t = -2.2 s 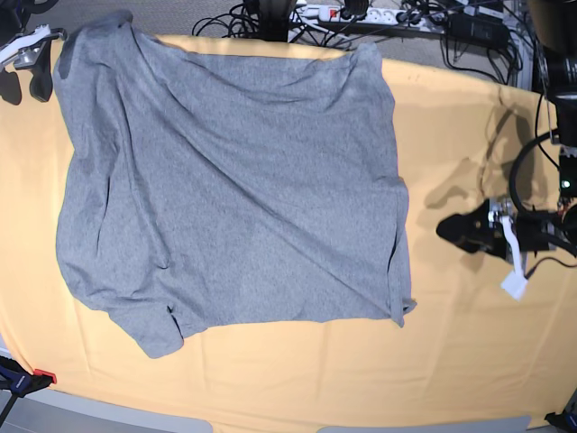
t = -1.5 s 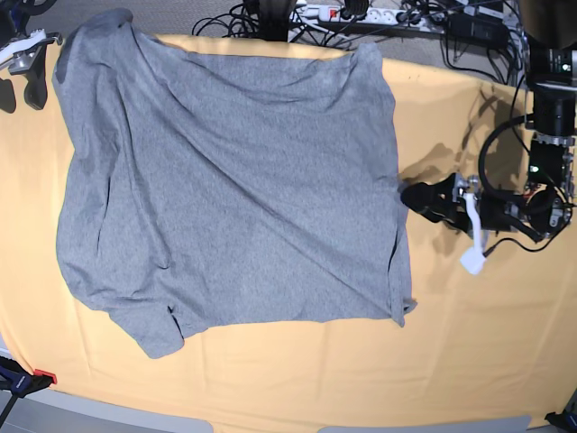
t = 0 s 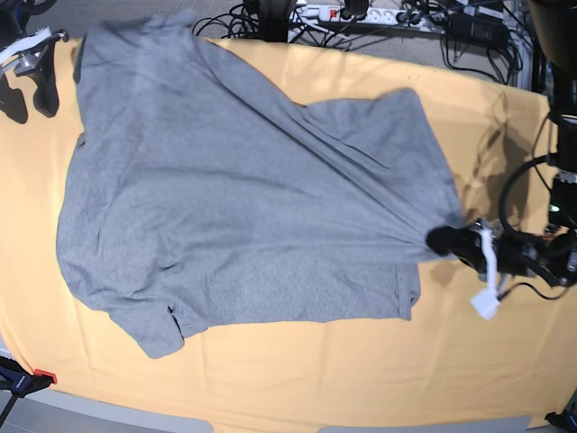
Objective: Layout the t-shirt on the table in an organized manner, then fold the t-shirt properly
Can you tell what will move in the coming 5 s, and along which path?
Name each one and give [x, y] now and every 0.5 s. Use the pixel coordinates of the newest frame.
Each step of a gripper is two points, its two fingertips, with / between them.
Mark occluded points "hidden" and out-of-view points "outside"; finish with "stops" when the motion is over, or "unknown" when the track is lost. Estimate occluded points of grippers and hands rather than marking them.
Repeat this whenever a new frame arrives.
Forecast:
grey t-shirt: [229, 194] [266, 195] [310, 195] [330, 196] [330, 196] [331, 196] [332, 197] [335, 197] [337, 198] [334, 198] [332, 198]
robot's left gripper: [433, 245]/[432, 245] [503, 258]/[502, 257] [539, 276]/[538, 276] [561, 280]/[560, 280] [567, 281]/[535, 275] [562, 281]/[531, 276] [558, 282]/[527, 277] [549, 285]/[518, 280] stops
robot's right gripper: [58, 115]/[30, 125] [85, 117]/[57, 129] [88, 116]/[60, 129] [167, 116]/[139, 133] [177, 143]/[154, 151] [198, 149]/[182, 157] [234, 168]/[231, 171] [301, 143]/[285, 170] [229, 161]/[208, 182] [240, 108]/[220, 126] [236, 115]/[234, 116]

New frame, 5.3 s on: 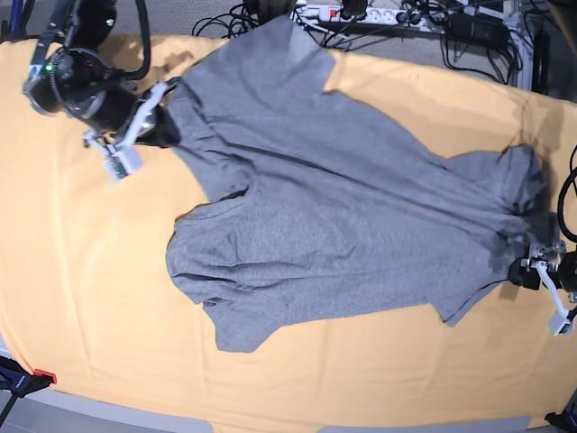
grey t-shirt: [330, 198] [323, 202] [323, 202] [323, 202] [323, 202] [315, 199] [295, 190] [286, 185] stops
robot's left gripper: [546, 286]/[515, 280] [546, 286]/[515, 280] [546, 285]/[515, 280] [546, 285]/[515, 280] [546, 285]/[515, 280] [545, 283]/[514, 276] [499, 267]/[480, 252] [537, 246]/[517, 238] [542, 177]/[524, 175] [495, 161]/[480, 161] [452, 150]/[437, 141]
robot's right gripper: [181, 144]/[179, 145] [167, 98]/[151, 104] [182, 112]/[165, 124] [196, 111]/[176, 122] [208, 112]/[207, 113] [145, 147]/[143, 148] [85, 146]/[83, 146] [79, 146]/[77, 146] stops

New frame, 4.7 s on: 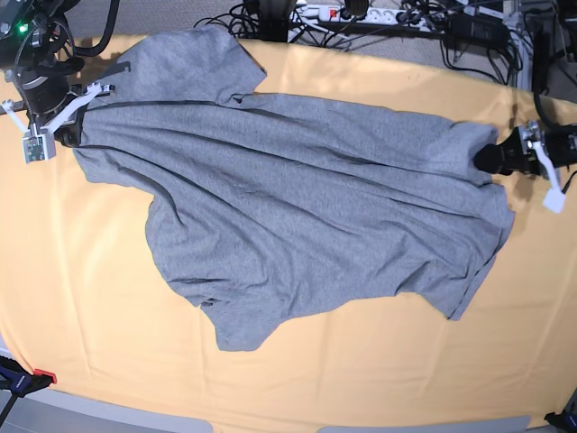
robot's left gripper: [484, 153]/[469, 153] [450, 138]/[448, 137] [494, 185]/[493, 184] [490, 183]/[488, 182] [490, 183]/[488, 182] [487, 181]/[485, 180] [487, 181]/[485, 180] [487, 181]/[485, 180] [485, 184]/[483, 183] [464, 191]/[463, 189] [436, 131]/[434, 128]
robot's right gripper: [81, 150]/[79, 150] [81, 150]/[79, 150] [88, 135]/[86, 136] [85, 130]/[67, 136] [123, 96]/[93, 106] [146, 91]/[117, 100] [156, 86]/[131, 95] [145, 98]/[143, 99] [133, 90]/[132, 91] [134, 77]/[133, 79] [121, 63]/[120, 65]

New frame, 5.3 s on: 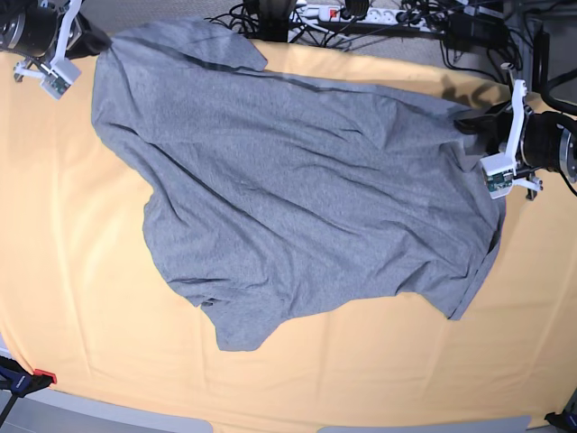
grey t-shirt: [289, 177] [294, 172] [298, 167] [302, 164] [303, 166] [303, 168] [303, 168] [303, 168] [303, 168] [292, 174] [285, 175]
robot's left gripper: [459, 129]/[457, 125] [475, 85]/[474, 81] [491, 66]/[491, 62] [494, 84]/[487, 46] [517, 149]/[502, 112] [509, 217]/[486, 188] [565, 283]/[540, 276] outside outside outside [575, 277]/[556, 281]
robot's right gripper: [113, 43]/[111, 45] [115, 20]/[113, 22] [106, 9]/[104, 11] [109, 16]/[89, 44] [104, 98]/[80, 126] [71, 189]/[44, 208] [117, 217]/[95, 234] [134, 249]/[116, 251] [160, 238]/[155, 239] [124, 267]/[122, 267] [94, 251]/[92, 251]

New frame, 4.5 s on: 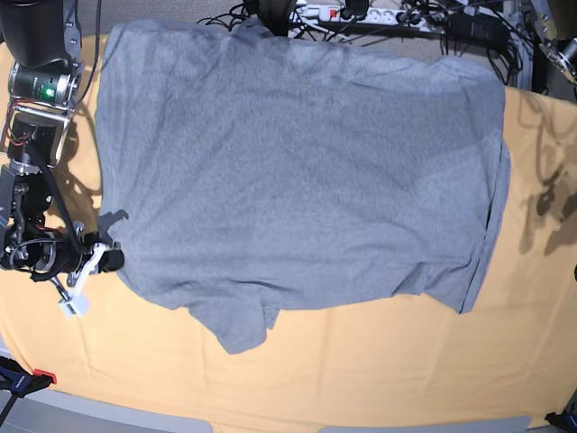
robot's left gripper: outside [575, 277]/[556, 281] [565, 313]/[537, 313] [542, 305]/[515, 308] [494, 283]/[470, 288] [487, 283]/[462, 287] [452, 283]/[435, 284] [449, 300]/[448, 300] stops
robot's right gripper: [124, 267]/[122, 267] [94, 251]/[92, 251] [90, 259]/[70, 260] [75, 264]/[55, 264] [75, 264]/[55, 264] [75, 262]/[55, 263] [75, 263]/[55, 263] [90, 283]/[69, 284] [120, 287]/[95, 286] [128, 275]/[108, 272] [119, 286]/[117, 286]

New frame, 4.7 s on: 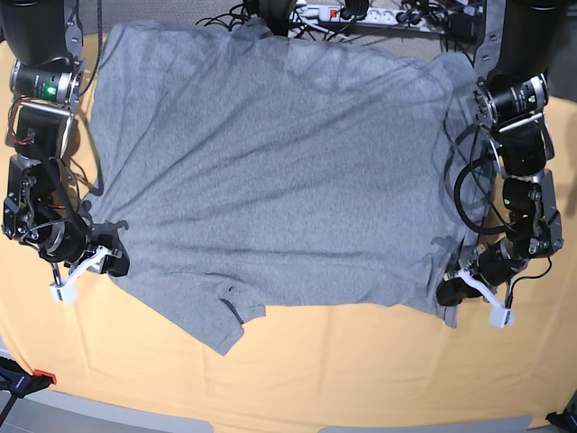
grey t-shirt: [284, 174] [285, 182] [284, 189] [281, 196] [278, 208] [274, 220] stops
robot's left gripper: [448, 300]/[447, 300] [454, 326]/[453, 326] [450, 368]/[448, 368] [451, 391]/[449, 391] [457, 394]/[456, 393] [470, 396]/[468, 396] [474, 400]/[472, 400] [515, 384]/[480, 386] [503, 346]/[475, 347] [505, 319]/[482, 319] [496, 301]/[479, 299]
robot's right gripper: [133, 275]/[120, 274] [114, 302]/[112, 302] [102, 313]/[99, 313] [95, 324]/[93, 324] [91, 332]/[89, 332] [84, 358]/[82, 357] [85, 366]/[83, 366] [92, 364]/[72, 362] [97, 335]/[84, 334] [98, 257]/[88, 258] [60, 174]/[50, 176]

